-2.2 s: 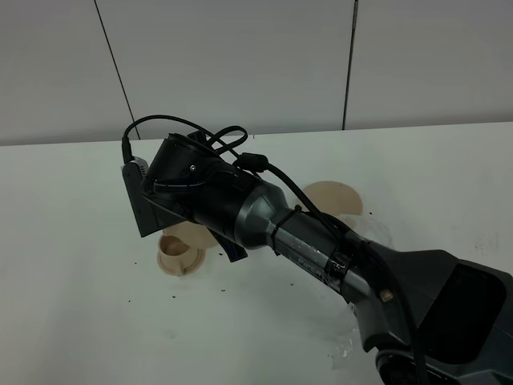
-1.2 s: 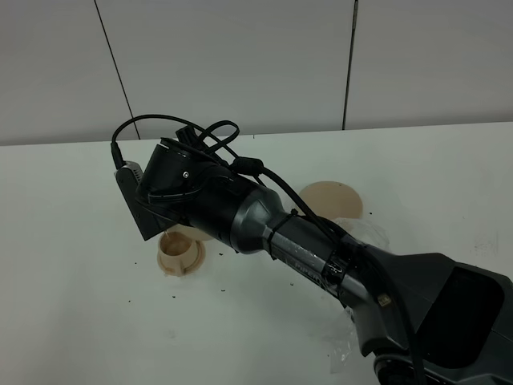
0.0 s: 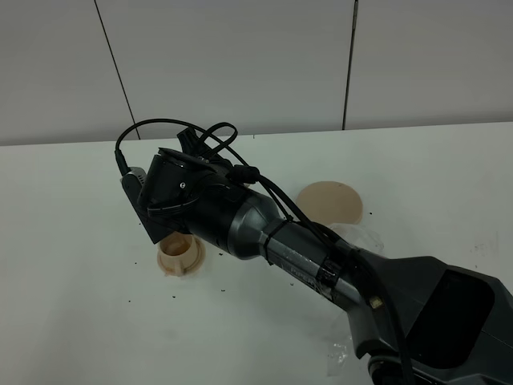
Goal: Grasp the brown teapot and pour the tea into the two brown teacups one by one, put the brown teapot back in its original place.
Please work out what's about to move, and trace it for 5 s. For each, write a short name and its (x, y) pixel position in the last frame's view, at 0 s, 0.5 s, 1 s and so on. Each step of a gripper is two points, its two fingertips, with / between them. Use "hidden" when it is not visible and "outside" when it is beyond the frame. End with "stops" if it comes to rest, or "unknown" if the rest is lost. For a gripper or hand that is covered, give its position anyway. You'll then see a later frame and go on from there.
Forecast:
black robot gripper: (232, 197)/(227, 188) (232, 196)/(227, 188) (232, 195)/(226, 186) (231, 193)/(226, 184) (230, 191)/(224, 183) (229, 190)/(224, 182) (227, 188)/(220, 180) stops

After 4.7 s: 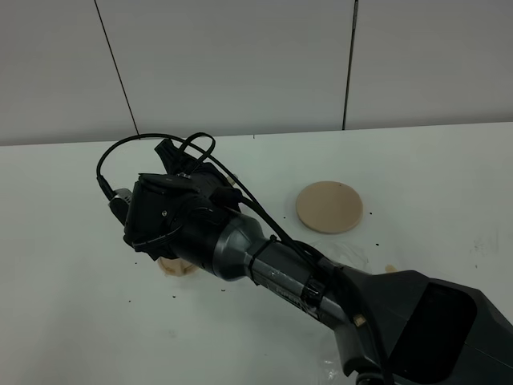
black robot gripper: (224, 191)/(218, 183) (225, 187)/(218, 179) (226, 186)/(219, 178) (226, 186)/(220, 178) (225, 184)/(219, 176) (225, 184)/(219, 176) (224, 182)/(217, 175) (223, 180)/(216, 173) (223, 180)/(216, 172) (227, 187)/(221, 179) (229, 193)/(224, 184)

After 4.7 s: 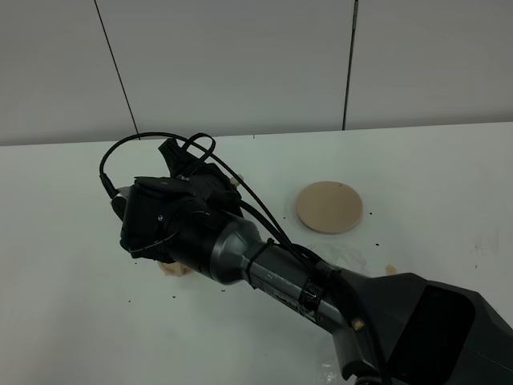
brown teapot: (196, 197) (197, 199) (198, 200) (197, 202) (193, 210) (186, 206) (179, 200) (184, 190) (188, 181) (193, 180) (201, 198)
black robot gripper: (228, 190)/(222, 181) (229, 195)/(225, 185) (231, 198)/(227, 188) (230, 202)/(227, 192) (226, 215)/(224, 205) (219, 214)/(219, 204) (211, 211)/(212, 201) (215, 205)/(218, 196) (218, 199)/(223, 191) (221, 200)/(227, 192) (227, 217)/(234, 209)

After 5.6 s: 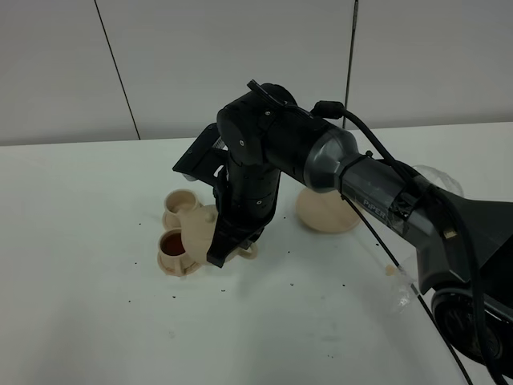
brown teapot: (210, 235) (208, 236) (206, 238) (224, 220) (232, 182) (232, 161) (228, 159) (220, 160) (222, 174) (220, 172) (217, 171)
black robot gripper: (235, 251)/(241, 243) (232, 252)/(239, 244) (230, 254)/(236, 246) (250, 231)/(255, 223) (262, 191)/(264, 181) (262, 166)/(263, 157) (258, 163)/(257, 153) (250, 162)/(248, 152) (250, 173)/(247, 164) (247, 170)/(243, 161) (244, 166)/(239, 158)

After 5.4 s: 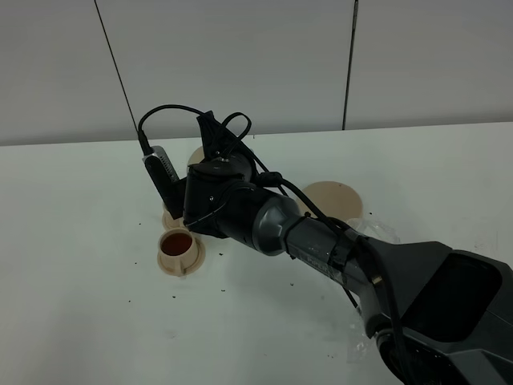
brown teapot: (216, 169) (214, 168) (212, 167) (210, 166) (211, 168) (209, 166) (208, 163) (206, 160) (206, 158) stops
black robot gripper: (241, 164)/(236, 156) (240, 161)/(233, 153) (238, 158)/(231, 150) (235, 155)/(228, 148) (234, 157)/(227, 150) (233, 154)/(225, 148) (231, 150)/(223, 144) (229, 147)/(221, 141) (230, 144)/(222, 138) stops

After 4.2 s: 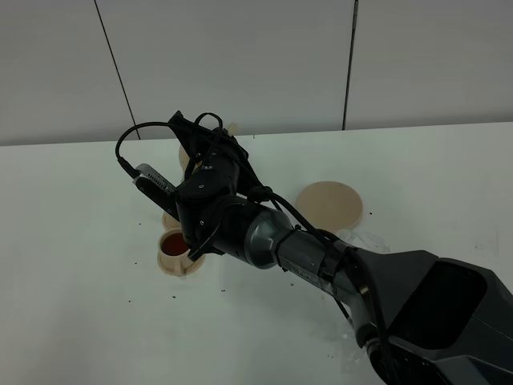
brown teapot: (207, 156) (206, 155) (206, 155) (205, 156) (205, 156) (205, 156) (205, 156) (204, 159) (205, 169) stops
black robot gripper: (230, 142)/(222, 136) (229, 140)/(221, 135) (228, 140)/(220, 135) (228, 140)/(220, 135) (228, 140)/(220, 135) (228, 140)/(220, 135) (228, 140)/(220, 135) (227, 144)/(218, 139) (226, 153)/(217, 149) stops

